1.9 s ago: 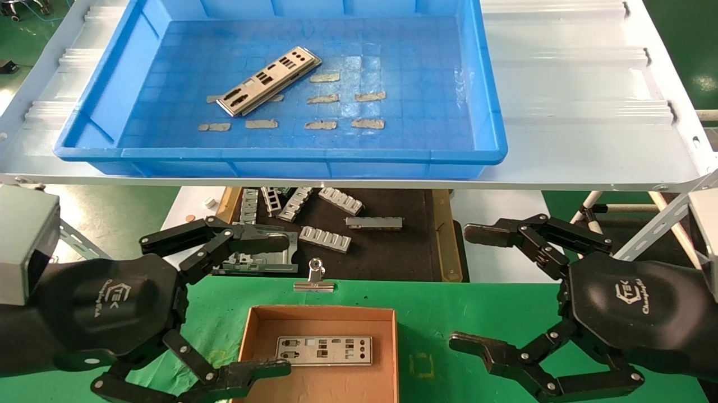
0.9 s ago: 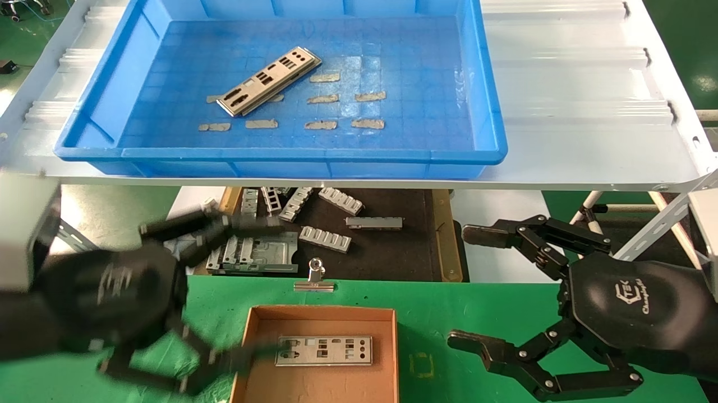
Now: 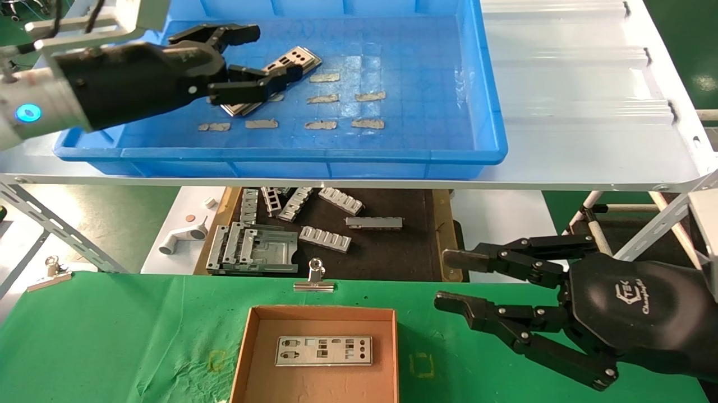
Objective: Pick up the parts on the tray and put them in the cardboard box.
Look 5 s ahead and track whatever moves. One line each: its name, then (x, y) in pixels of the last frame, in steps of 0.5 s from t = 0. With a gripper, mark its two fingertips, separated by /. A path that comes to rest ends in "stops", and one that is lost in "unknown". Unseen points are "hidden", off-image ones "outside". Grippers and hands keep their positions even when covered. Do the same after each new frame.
left gripper: (259, 32)/(302, 71) (259, 49)/(301, 81) (260, 55)/(302, 84) (260, 57)/(297, 78) (268, 58)/(291, 73) (269, 57)/(291, 72) (270, 52)/(292, 66) (267, 47)/(289, 61) (268, 54)/(291, 67) (267, 58)/(295, 73) (260, 56)/(294, 75)
right gripper: (443, 257)/(434, 300) (439, 272)/(438, 283) stops

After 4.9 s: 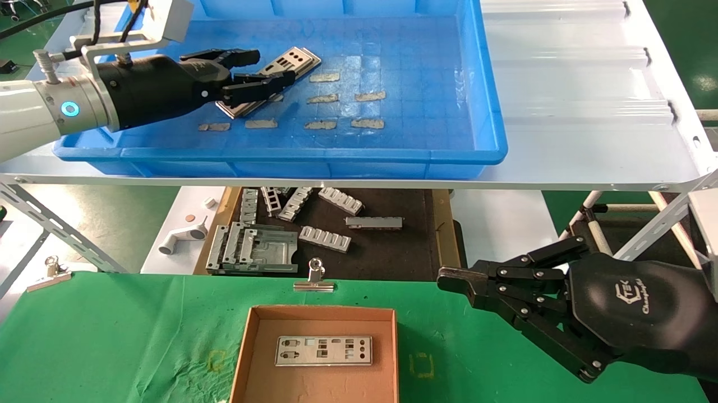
silver metal I/O shield plate: (265, 82) (268, 84) (271, 86) (274, 89) (277, 95) (278, 98) (278, 98) (278, 98) (278, 98) (276, 96) (273, 92)
silver metal I/O shield plate: (265, 83) (268, 85) (271, 87) (274, 90) (277, 96) (278, 100) (278, 100) (278, 100) (278, 100) (276, 97) (273, 93)
left gripper: (259, 56)/(295, 76) (266, 58)/(290, 73) (272, 60)/(285, 70) (277, 61)/(283, 68) (276, 56)/(293, 72) (274, 52)/(301, 83) (276, 55)/(309, 103) (280, 59)/(314, 111) (280, 57)/(310, 105) (285, 59)/(304, 95) (289, 62)/(300, 87)

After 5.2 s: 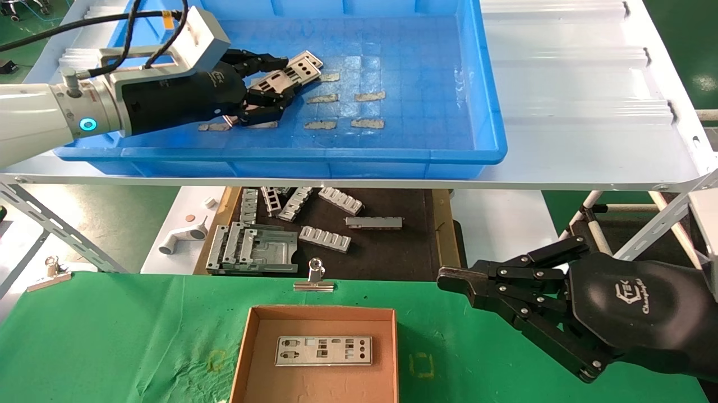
silver metal I/O shield plate: (271, 92) (263, 75) (255, 50) (245, 55) (262, 156) (285, 280) (303, 348) (316, 370) (321, 360) stops
silver metal I/O shield plate: (271, 93) (267, 91) (264, 104) stops
left gripper: (288, 62)/(300, 86) (284, 43)/(289, 66) (276, 18)/(282, 43) (280, 21)/(275, 57) (292, 125)/(287, 168) (307, 255)/(304, 301) (323, 326)/(323, 370) (338, 351)/(340, 388) (342, 343)/(346, 379) (342, 334)/(345, 375) (340, 315)/(341, 378)

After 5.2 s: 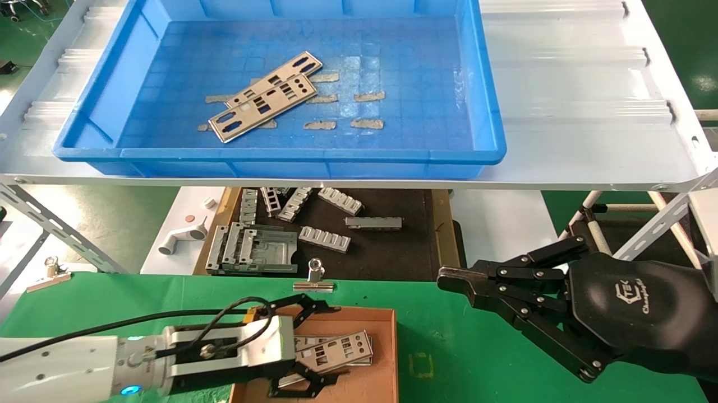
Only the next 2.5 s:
left gripper: (340, 308)/(339, 378) (333, 292)/(336, 370) (325, 276)/(333, 362) (315, 260)/(328, 355) (294, 246)/(300, 365) (288, 242)/(289, 369)
right gripper: (439, 274)/(438, 282) (445, 261)/(439, 299) (451, 249)/(441, 316) (459, 237)/(444, 332) (464, 233)/(449, 339) (464, 233)/(450, 340)

